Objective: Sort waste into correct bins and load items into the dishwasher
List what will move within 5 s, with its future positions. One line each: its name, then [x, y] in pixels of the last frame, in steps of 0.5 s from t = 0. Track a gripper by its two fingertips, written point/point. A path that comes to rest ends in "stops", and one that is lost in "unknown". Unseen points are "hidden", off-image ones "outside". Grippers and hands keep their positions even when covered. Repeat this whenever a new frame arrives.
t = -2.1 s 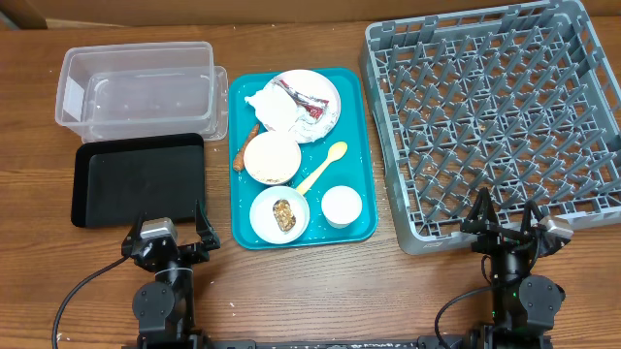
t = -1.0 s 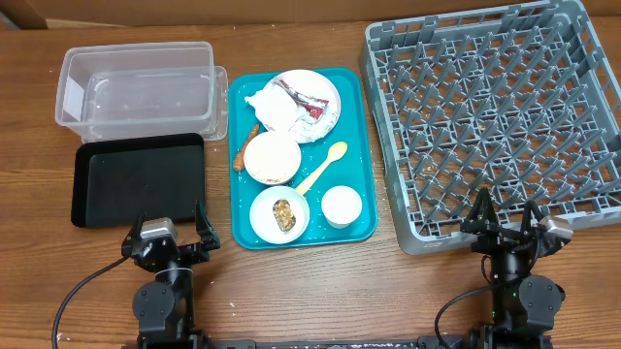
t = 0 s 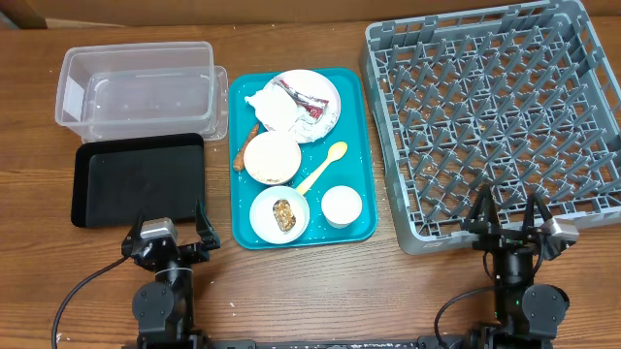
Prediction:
crumpled white napkin: [283, 112] [283, 112] [283, 112] [283, 112] [288, 114] [291, 114] [279, 99] [203, 65] [155, 82] [157, 97] [157, 97]
red foil wrapper: [303, 100] [303, 100] [303, 100] [303, 100] hidden hidden hidden [278, 52] stops
robot's left gripper: [147, 211]/[198, 201] [162, 188]/[217, 192] [198, 94]/[249, 103] [262, 83]/[304, 92] [289, 108]/[326, 120] [305, 114]/[306, 115] [292, 77]/[292, 78] [200, 50]/[200, 50] [136, 76]/[178, 60] [184, 40]/[231, 36] [260, 29]/[304, 30]
robot's right gripper: [485, 185]/[532, 192] [498, 169]/[558, 166] [487, 115]/[541, 117] [477, 129]/[527, 134] [467, 130]/[513, 140] [467, 129]/[512, 140] [467, 129]/[512, 140] [467, 128]/[513, 139] [467, 128]/[512, 139] [467, 129]/[512, 140] [465, 134]/[511, 145]

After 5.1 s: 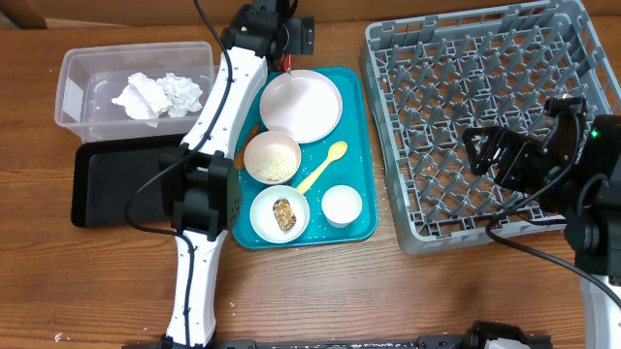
red foil wrapper: [278, 52] hidden hidden [279, 23] hidden [176, 100] stops
pale pink bowl: [272, 158] [272, 158] [272, 158] [272, 158] [272, 158] [272, 158] [272, 158] [272, 158] [272, 159] [241, 161] [164, 165]
portion of white rice: [274, 165] [274, 165] [274, 165] [274, 165] [274, 165] [274, 165] [274, 165] [274, 165] [274, 165] [241, 167] [159, 174]
robot's left gripper: [260, 31]/[304, 32] [269, 57]/[302, 60] [285, 66]/[288, 66] [275, 54]/[275, 54] [162, 78]/[162, 78] [158, 93]/[195, 77] [256, 110]/[296, 109] [295, 162]/[319, 162] [305, 165]/[305, 165] [281, 130]/[281, 130] [170, 141]/[170, 141]

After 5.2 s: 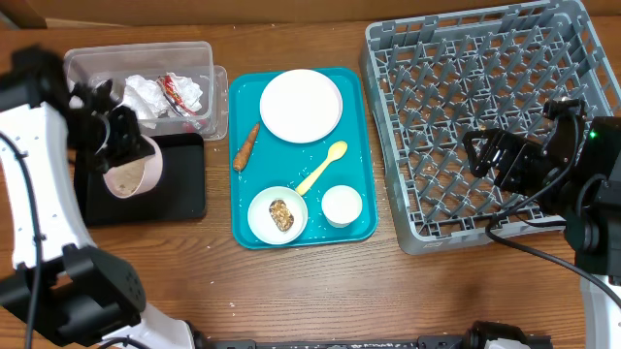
pale pink bowl: [133, 167] [149, 159] [146, 159] [139, 155] [151, 137] [256, 129] [270, 145] [284, 161] hidden hidden [284, 161]
portion of white rice: [126, 176] [144, 174] [141, 197] [143, 194] stops
robot's left gripper: [155, 153]/[155, 152] [152, 149]/[152, 149] [134, 148]/[134, 148] [122, 143]/[122, 143] [146, 122]/[146, 122] [282, 131]/[282, 131] [304, 164]/[307, 166] [274, 156]/[301, 165] [295, 188]/[317, 192] [295, 201]/[312, 202] [296, 209]/[304, 209]
robot's right gripper: [465, 139]/[511, 152] [465, 141]/[510, 154] [465, 141]/[510, 154] [465, 141]/[510, 154] [464, 140]/[509, 154] [461, 141]/[506, 155] [461, 141]/[505, 156] [460, 142]/[504, 157] [461, 146]/[505, 162] stops

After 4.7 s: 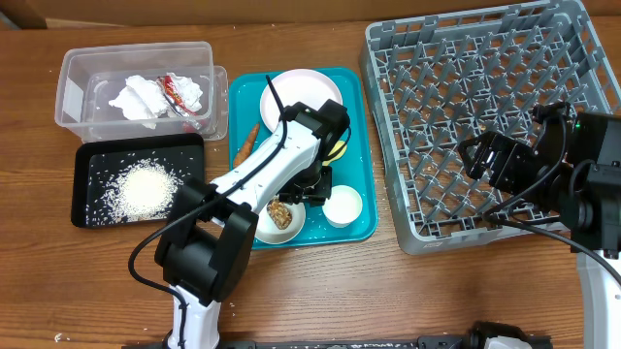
pale pink bowl: hidden [291, 161] [307, 161] [310, 161] [310, 161] [310, 161] [310, 161] [313, 160] [321, 159] stops
white bowl: [276, 215] [273, 211] [257, 188] [210, 160] [152, 160] [129, 151] [180, 149] [257, 189] [266, 199] stops
brown granola piece: [278, 213] [277, 211] [260, 192] [232, 163] hidden [132, 194] [137, 210] stops
white cup: [342, 207] [342, 207] [342, 207] [342, 207] [342, 207] [342, 207] [342, 207] [343, 207] [342, 210] [334, 196] [326, 92]
yellow plastic spoon: [322, 168] [325, 169] [332, 171] [337, 172] [337, 172] [337, 172] [337, 172] [339, 173] [343, 176] stops
robot's left gripper: [293, 204]/[311, 205] [299, 210]/[300, 210] [302, 192]/[302, 192] [211, 149]/[212, 149] [137, 156]/[137, 156] [105, 149]/[105, 149] [189, 116]/[189, 116] [298, 200]/[299, 200] [281, 195]/[307, 200] [324, 201]/[324, 201] [320, 100]/[320, 100]
robot's right gripper: [460, 148]/[505, 164] [461, 148]/[505, 164] [461, 148]/[505, 164] [461, 148]/[505, 164] [461, 148]/[505, 164] [461, 148]/[505, 164] [461, 148]/[505, 164] [461, 147]/[506, 164] [462, 147]/[506, 163] [461, 147]/[506, 163] [332, 114]/[345, 92]

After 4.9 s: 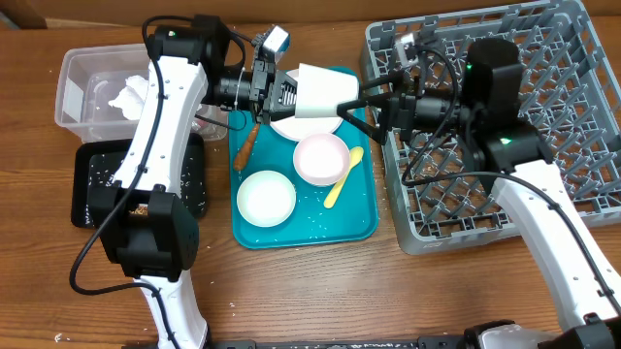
white cup: [326, 92] [327, 95] [432, 160] [437, 194] [432, 198] stops
robot's left gripper: [320, 101]/[320, 101] [325, 110]/[327, 103] [291, 108]/[305, 104] [256, 111]/[276, 109] [261, 111]/[285, 111] [297, 135]/[318, 141] [337, 163]/[358, 178] [337, 163]/[357, 178] [320, 163]/[341, 169] [285, 150]/[306, 151] [234, 139]/[257, 138]
robot's right gripper: [340, 111]/[356, 90] [329, 107]/[335, 93] [449, 140]/[475, 150] [424, 196]/[456, 203] [420, 166]/[473, 178] [453, 131]/[509, 149] [453, 127]/[509, 144] [453, 127]/[509, 144] [453, 127]/[509, 143] [450, 123]/[505, 140] [449, 123]/[504, 140]

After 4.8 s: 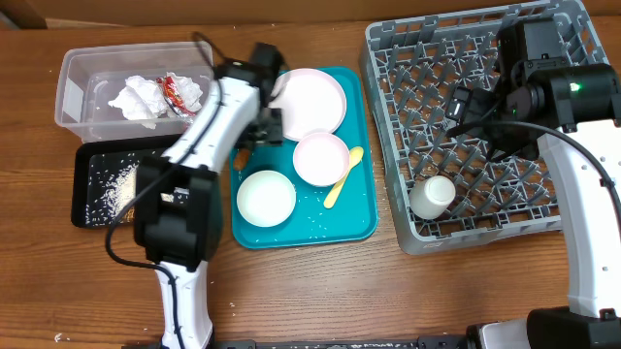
small carrot: [245, 147] [245, 147] [241, 142] [217, 156] [193, 171] [169, 186] stops
robot's left gripper: [252, 147]/[274, 145] [240, 147]/[260, 149] [240, 141]/[243, 141] [165, 148]/[170, 146] [155, 180]/[159, 175] [156, 188]/[171, 172] [172, 134]/[207, 121] [160, 134]/[206, 118] stops
robot's right gripper: [449, 123]/[505, 140] [449, 124]/[504, 140] [449, 123]/[504, 139] [447, 123]/[503, 139] [446, 124]/[502, 139] [434, 115]/[487, 129] [326, 128]/[363, 129] [331, 155]/[354, 159] [339, 163]/[348, 165] [343, 163]/[343, 163] [331, 158]/[351, 162]

